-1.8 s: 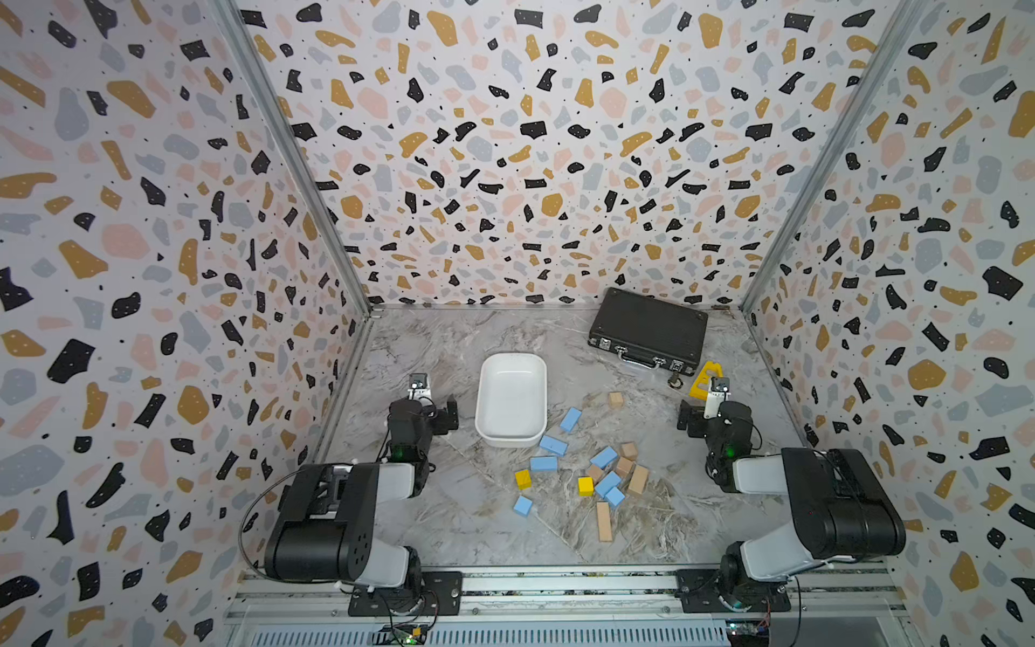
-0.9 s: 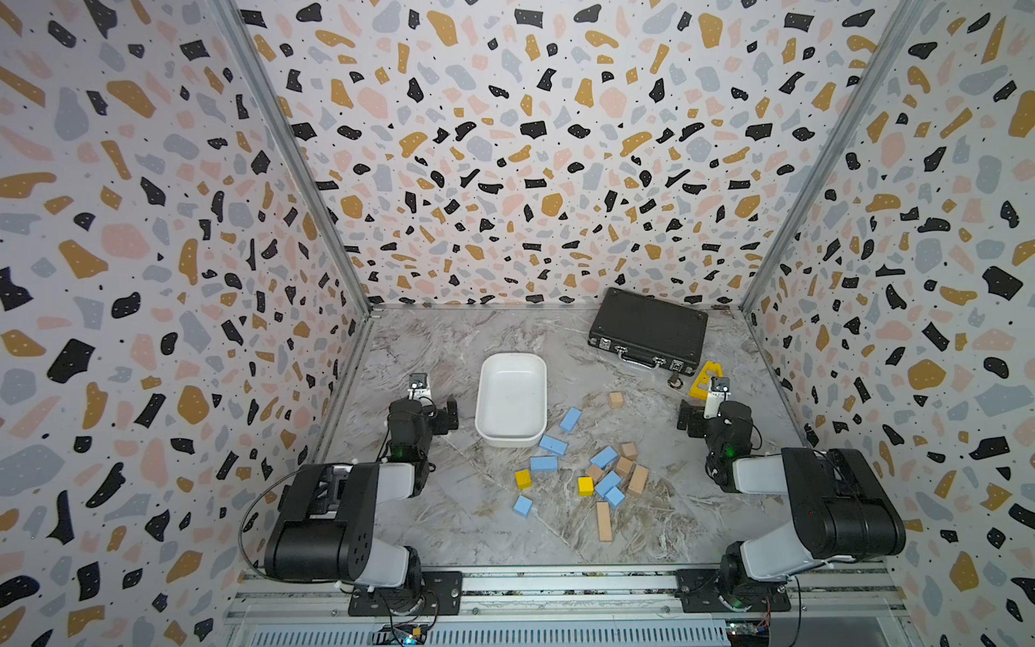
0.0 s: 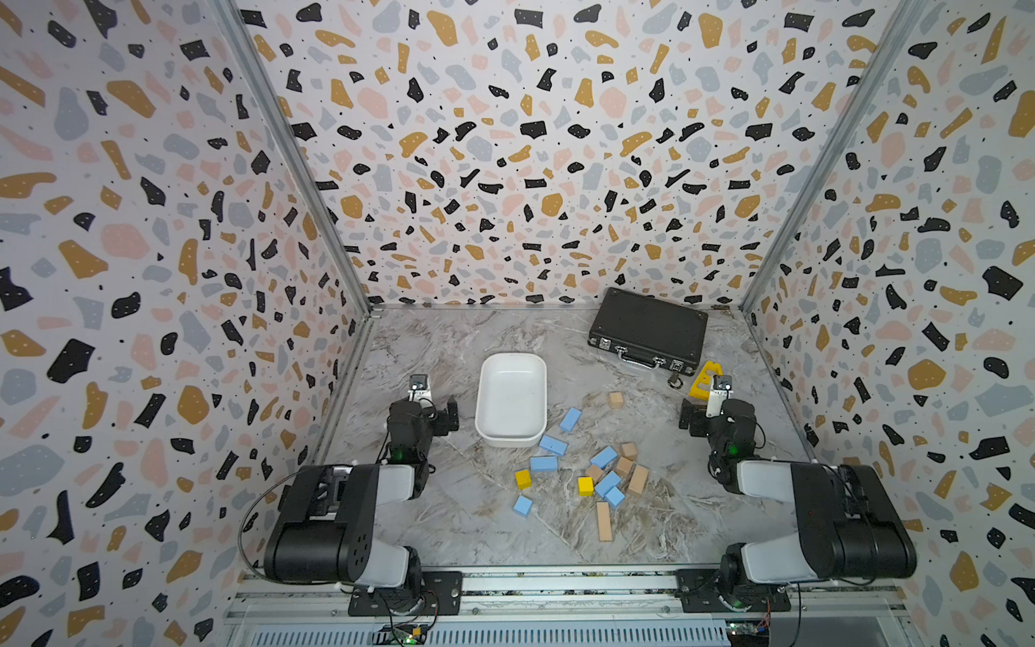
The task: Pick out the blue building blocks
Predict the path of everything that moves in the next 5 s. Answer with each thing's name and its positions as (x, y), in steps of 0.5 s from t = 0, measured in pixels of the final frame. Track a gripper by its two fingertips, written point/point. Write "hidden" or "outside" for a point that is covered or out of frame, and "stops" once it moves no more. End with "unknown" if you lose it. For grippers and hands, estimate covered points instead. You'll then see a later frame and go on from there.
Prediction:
white rectangular tray: (511, 400) (511, 400) (511, 400) (511, 400) (511, 400) (505, 402) (498, 405) (488, 412) (480, 419) stops
left gripper: (440, 403)/(453, 401) (445, 374)/(459, 369) (485, 367)/(497, 377) (527, 373)/(523, 395) (528, 384)/(521, 409) (515, 396)/(509, 420) (502, 408)/(497, 432) (500, 420)/(498, 445) (504, 408)/(504, 433) (523, 379)/(517, 403) (562, 380)/(551, 403)
right gripper: (684, 401)/(694, 404) (686, 377)/(692, 383) (656, 378)/(665, 393) (646, 385)/(658, 400) (644, 389)/(657, 404) (642, 394)/(655, 408) (640, 399)/(654, 412) (639, 404)/(653, 417) (634, 406)/(648, 417) (634, 409)/(648, 419) (647, 422)/(661, 433)

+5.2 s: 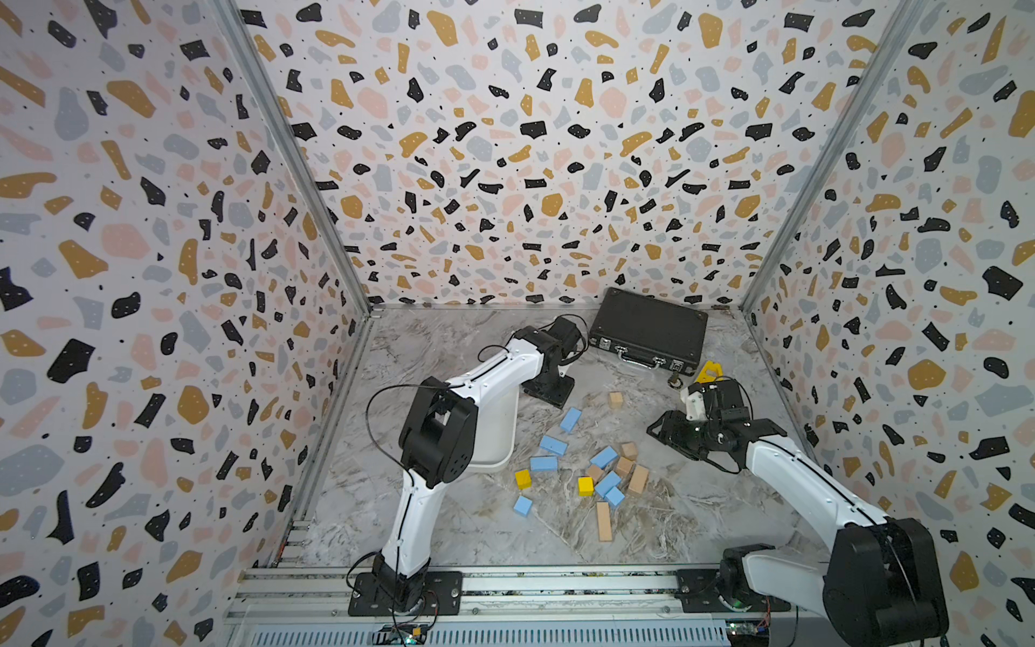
blue rectangular block: (571, 419) (571, 419) (570, 419) (551, 415) (508, 406) (474, 399) stops
left gripper: (572, 385)/(561, 408) (584, 396)/(573, 419) (590, 403)/(577, 425) (571, 403)/(557, 418) (523, 398)/(505, 405) (485, 395)/(464, 395) (484, 400)/(463, 400) (484, 401)/(461, 401) (485, 404)/(458, 403) (485, 393)/(456, 391) (508, 372)/(488, 383)

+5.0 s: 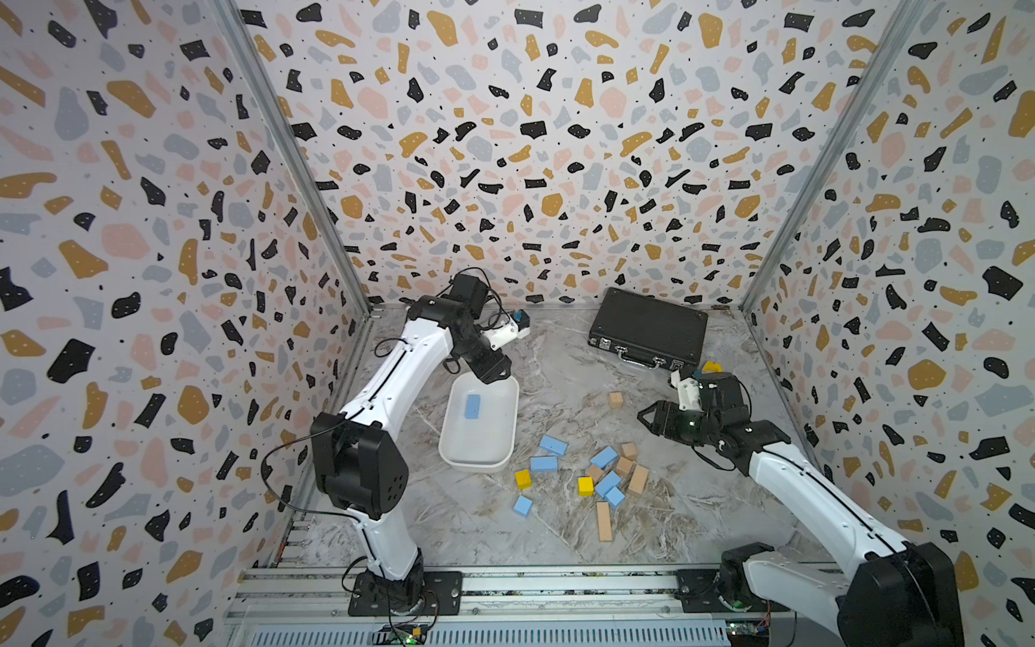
blue rectangular block: (553, 445) (553, 445) (553, 445) (553, 445) (554, 445) (555, 445) (543, 436) (513, 413) (484, 390) (486, 398) (488, 403)
left gripper: (508, 372)/(488, 383) (527, 424)/(517, 433) (539, 430)/(530, 441) (551, 437)/(543, 448) (557, 440)/(549, 451) (558, 440)/(550, 451) (547, 431)/(537, 441) (520, 410)/(506, 416) (493, 388)/(475, 391) (496, 396)/(477, 398) (498, 402)/(478, 402)

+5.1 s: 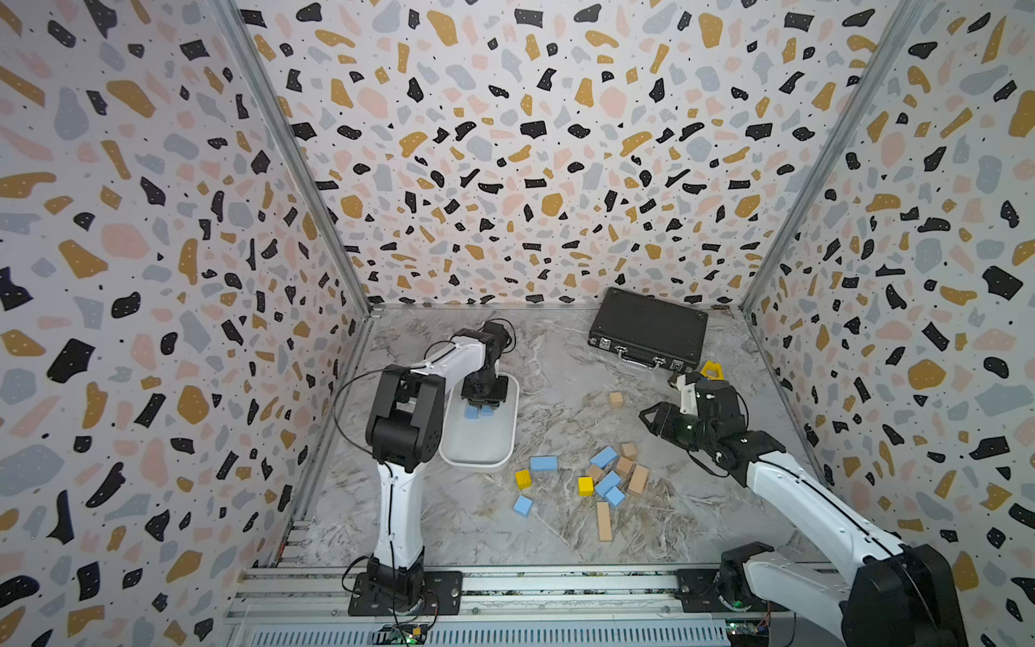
blue rectangular block: (543, 463) (543, 463) (543, 463) (543, 463) (543, 463) (543, 463) (543, 463) (543, 463) (544, 462) (538, 451) (513, 413)
left gripper: (498, 403)/(479, 403) (499, 397)/(477, 397) (499, 392)/(475, 391) (500, 387)/(474, 385) (537, 406)/(522, 417) (550, 445)/(542, 456) (548, 455)/(545, 467) (548, 457)/(545, 470) (548, 457)/(545, 470) (542, 447)/(537, 458) (520, 411)/(506, 414)

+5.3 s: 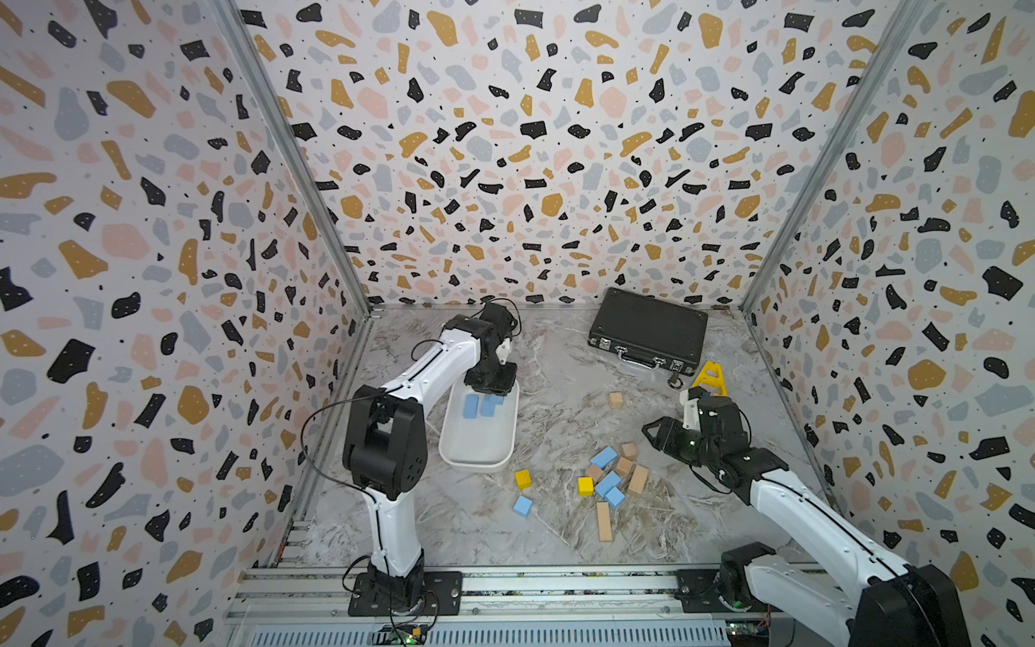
left gripper: (508, 391)/(490, 391) (513, 397)/(494, 397) (514, 402)/(496, 402) (516, 404)/(496, 404) (516, 404)/(496, 404) (517, 402)/(494, 403) (513, 392)/(492, 393) (512, 425)/(492, 429) (511, 479)/(496, 487) (518, 499)/(507, 509) (527, 505)/(518, 516)
right gripper: (642, 429)/(653, 445) (643, 427)/(655, 445) (637, 426)/(651, 445) (617, 419)/(632, 438) (613, 416)/(629, 435) (613, 416)/(629, 435) (619, 417)/(634, 435) (626, 423)/(639, 439) (630, 417)/(627, 430) stops

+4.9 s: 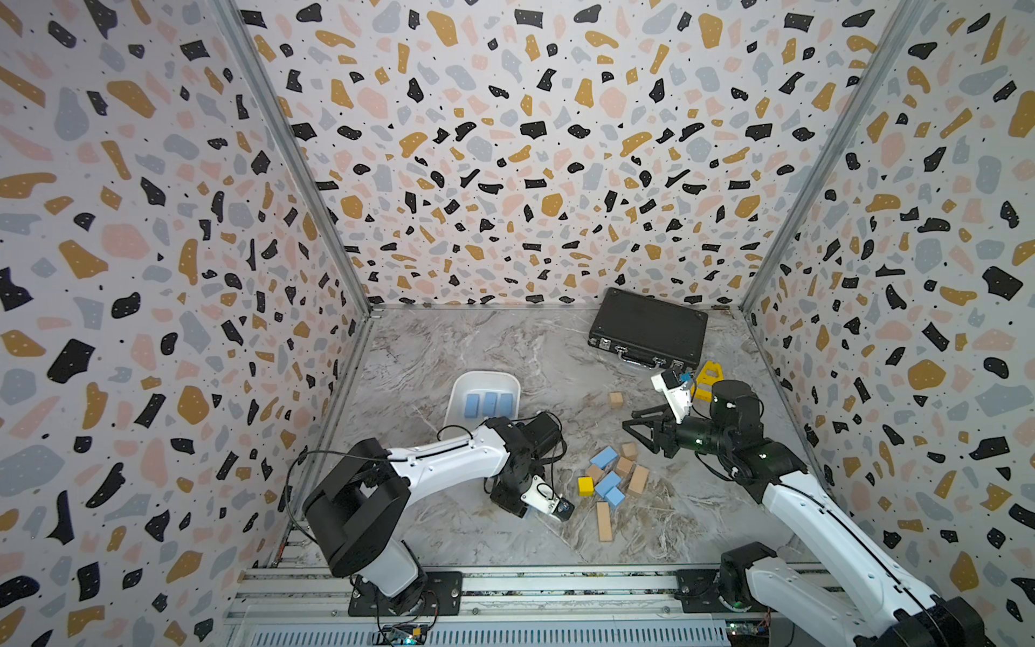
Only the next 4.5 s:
left gripper: (527, 505)/(517, 516) (529, 505)/(519, 516) (529, 504)/(519, 515) (522, 468)/(507, 478) (495, 435)/(477, 441) (479, 430)/(461, 431) (479, 431)/(459, 431) (480, 432)/(458, 431) (483, 424)/(459, 421) (491, 422)/(472, 426)

